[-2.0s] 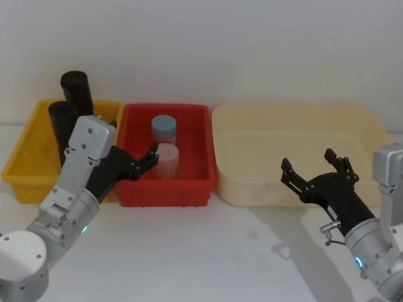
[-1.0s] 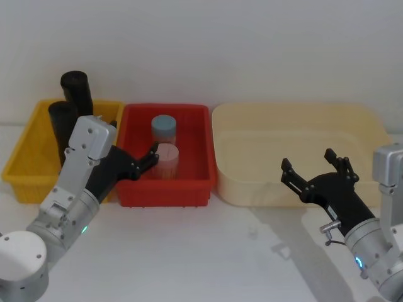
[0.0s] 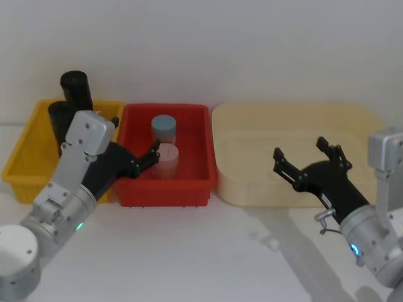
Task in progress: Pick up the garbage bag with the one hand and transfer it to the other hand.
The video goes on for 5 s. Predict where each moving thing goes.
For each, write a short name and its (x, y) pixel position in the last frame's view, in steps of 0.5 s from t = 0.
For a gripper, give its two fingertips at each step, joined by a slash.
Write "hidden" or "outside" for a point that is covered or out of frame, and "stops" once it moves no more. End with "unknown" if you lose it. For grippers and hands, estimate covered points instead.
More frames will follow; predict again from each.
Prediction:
robot's left gripper: (120, 119)/(159, 143) (94, 106)/(134, 132) (36, 107)/(77, 131) (21, 112)/(61, 132) (34, 113)/(71, 130) (51, 115)/(86, 130) (62, 115)/(96, 130) (65, 115)/(99, 129) (66, 115)/(100, 129) (67, 115)/(101, 129) (70, 116)/(98, 128)
robot's right gripper: (276, 152)/(317, 141) (235, 126)/(276, 112) (186, 115)/(226, 99) (164, 120)/(201, 103) (157, 126)/(193, 110) (153, 132)/(188, 115) (149, 139)/(183, 122) (141, 146)/(175, 130) (145, 156)/(177, 139) (149, 161)/(180, 145) (151, 161)/(178, 147)

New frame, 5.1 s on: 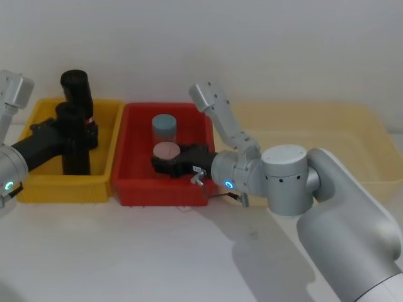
black garbage bag roll: (73, 142) (74, 143) (73, 142) (69, 132) (81, 103) (128, 80) (197, 60) (228, 51) (247, 44) (267, 38) (272, 36)
toothpick jar with pink lid: (166, 162) (167, 162) (167, 160) (168, 146) (190, 114) (246, 98) (297, 144) (309, 156) (312, 156) stops
robot's left gripper: (72, 116)/(97, 127) (75, 118)/(92, 125) (75, 120)/(91, 126) (68, 109)/(84, 116) (77, 75)/(94, 83) (126, 51)/(141, 58) (201, 33)/(215, 39) (253, 16)/(268, 23) (270, 11)/(285, 18) (276, 10)/(291, 16) (277, 9)/(292, 16)
robot's right gripper: (153, 161)/(176, 148) (155, 160)/(175, 149) (155, 160)/(175, 149) (152, 142)/(173, 131) (173, 104)/(196, 92) (232, 88)/(257, 77) (281, 101)/(313, 90) (286, 106)/(325, 93) (267, 100)/(305, 83) (254, 90)/(292, 70) (255, 80)/(295, 61)

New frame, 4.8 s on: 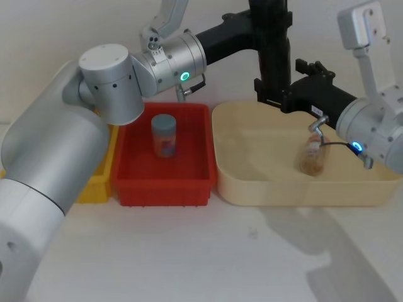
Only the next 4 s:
black garbage bag roll: (271, 36) (272, 35) (273, 35) (271, 36) (270, 37) (281, 38) (319, 48) (345, 139) (343, 163)
toothpick jar with pink lid: (314, 155) (317, 155) (317, 155) (316, 155) (316, 155) (317, 155) (316, 155) (306, 152) (283, 148)
robot's left gripper: (277, 9)/(292, 16) (278, 9)/(292, 16) (278, 9)/(293, 15) (278, 9)/(293, 15) (277, 8)/(294, 16) (270, 5)/(302, 20) stops
robot's right gripper: (256, 83)/(295, 64) (249, 73)/(289, 54) (245, 61)/(280, 45) (250, 55)/(271, 45) (250, 54)/(270, 44) (258, 54)/(278, 44) (298, 60)/(320, 53) (332, 78)/(366, 70) (339, 85)/(383, 76)

